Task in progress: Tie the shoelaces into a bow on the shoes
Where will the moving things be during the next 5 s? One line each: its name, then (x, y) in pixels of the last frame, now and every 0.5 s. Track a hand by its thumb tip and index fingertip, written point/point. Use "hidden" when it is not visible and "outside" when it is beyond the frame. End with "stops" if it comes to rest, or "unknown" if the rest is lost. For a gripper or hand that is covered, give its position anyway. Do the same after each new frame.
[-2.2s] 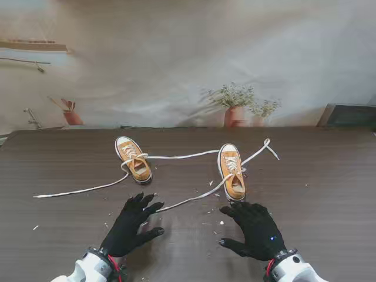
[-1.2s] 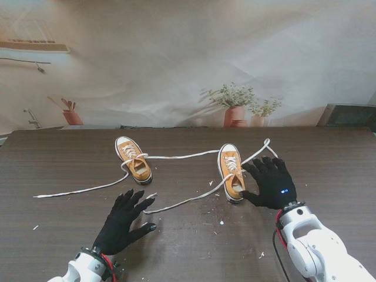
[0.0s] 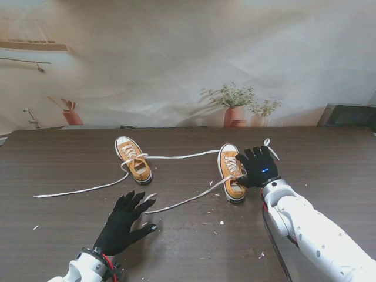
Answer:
orange canvas sneaker: (231, 173) (231, 173) (232, 173) (233, 172) (230, 175) (217, 187) (188, 201) (176, 205) (197, 208) (199, 210) (196, 205)
white shoelace: (224, 176) (224, 176) (225, 175) (225, 175) (223, 176) (212, 184) (193, 194) (184, 200) (193, 203) stops
left black robot hand: (156, 227)/(155, 200) (156, 229)/(156, 201) (156, 229)/(156, 201) (157, 230)/(156, 201) (155, 229)/(154, 200) (153, 230)/(153, 200) (151, 231)/(151, 201) (150, 232)/(149, 201) (151, 233)/(151, 202) stops
right black robot hand: (236, 180)/(236, 156) (232, 182)/(232, 160) (234, 182)/(229, 160) (238, 182)/(226, 159) (235, 183)/(223, 165) (218, 195)/(208, 178) (190, 211)/(179, 192) (179, 217)/(167, 196) (198, 221)/(187, 200) (200, 222)/(188, 203) (198, 217)/(187, 198)

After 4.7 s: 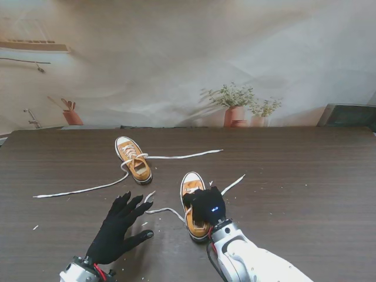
right black robot hand: (197, 219)/(185, 201) (198, 215)/(188, 195) (201, 215)/(189, 197) (202, 216)/(191, 196) (211, 217)/(202, 196) (222, 217)/(216, 196) (218, 214)/(211, 195) (213, 209)/(206, 195) (209, 207)/(204, 197) (208, 204)/(204, 195) (206, 198)/(203, 191)

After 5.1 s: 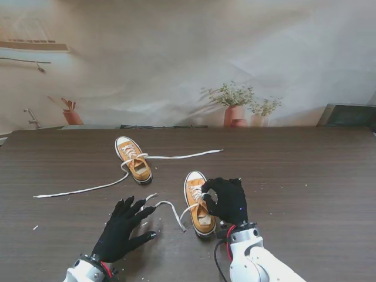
left black robot hand: (156, 235)/(155, 208) (156, 236)/(156, 209) (157, 236)/(157, 210) (157, 237)/(157, 211) (158, 239)/(158, 214) (169, 241)/(168, 218) (178, 237)/(176, 213) (187, 228)/(185, 207) (189, 217)/(189, 206) (190, 209)/(186, 200) (191, 200)/(183, 194)
right black robot hand: (206, 197)/(203, 190) (205, 194)/(205, 188) (205, 192)/(207, 188) (206, 193)/(208, 188) (205, 203)/(207, 198) (212, 209)/(215, 203) (216, 210)/(219, 204) (214, 211)/(217, 205) stops

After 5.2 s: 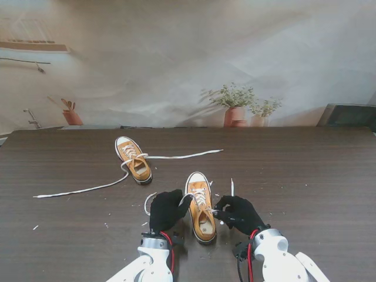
left black robot hand: (191, 197)/(182, 192) (191, 198)/(182, 195) (192, 196)/(182, 194) (193, 195)/(184, 193) (188, 197)/(177, 195) (165, 197)/(156, 193) (167, 199)/(159, 191) (186, 204)/(182, 189) (206, 209)/(204, 187) (212, 209)/(209, 191) (208, 205)/(207, 193)
right black robot hand: (214, 213)/(217, 207) (212, 214)/(215, 208) (211, 215)/(214, 209) (210, 216)/(214, 209) (211, 215)/(215, 209) (213, 213)/(216, 207) (212, 208)/(214, 201) (209, 200)/(209, 193) (206, 192)/(204, 184) (199, 195)/(196, 187) (199, 204)/(197, 196)

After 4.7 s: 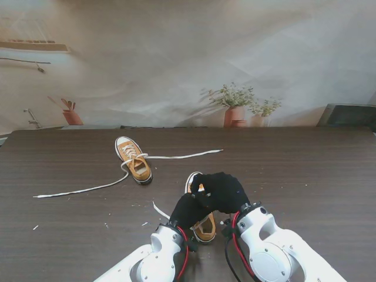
white shoelace: (194, 206) (194, 206) (194, 206) (195, 205) (197, 204) (199, 204) (200, 203) stops
left black robot hand: (211, 207)/(209, 193) (205, 203)/(206, 194) (206, 199)/(204, 193) (208, 199)/(205, 193) (204, 201)/(201, 193) (193, 204)/(191, 194) (183, 207)/(181, 196) (179, 209)/(177, 198) (178, 208)/(176, 198) (177, 206)/(174, 195) (175, 204)/(172, 193)
right black robot hand: (196, 196)/(193, 189) (201, 211)/(200, 202) (210, 211)/(206, 199) (214, 208)/(205, 187) (211, 209)/(201, 179) (208, 211)/(203, 179) (208, 208)/(209, 177) (206, 204)/(209, 173) (203, 196)/(208, 170) (202, 191)/(204, 172) (200, 186)/(205, 178)

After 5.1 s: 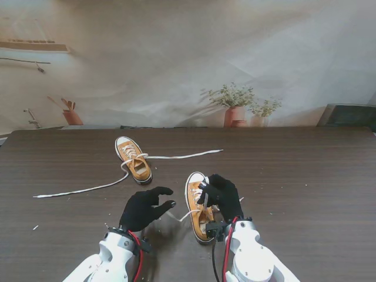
white shoelace: (200, 202) (196, 197) (198, 191) (206, 187) (210, 186) (212, 186) (210, 191) (209, 193) (207, 193) stops
left black robot hand: (175, 203)/(172, 192) (181, 182)/(180, 171) (208, 165)/(207, 153) (239, 157)/(237, 144) (254, 154)/(251, 142) (256, 154)/(253, 140) (246, 150)/(245, 130) (217, 159)/(219, 137) (176, 196)/(186, 173) (191, 201)/(200, 175) (194, 197)/(200, 177)
right black robot hand: (200, 186)/(206, 179) (197, 184)/(201, 180) (193, 185)/(197, 179) (192, 188)/(196, 181) (196, 191)/(200, 182) (196, 192)/(201, 183) (196, 193)/(201, 184) (195, 193)/(199, 184) (193, 192)/(196, 185) (189, 196)/(192, 188) (189, 196)/(191, 188)

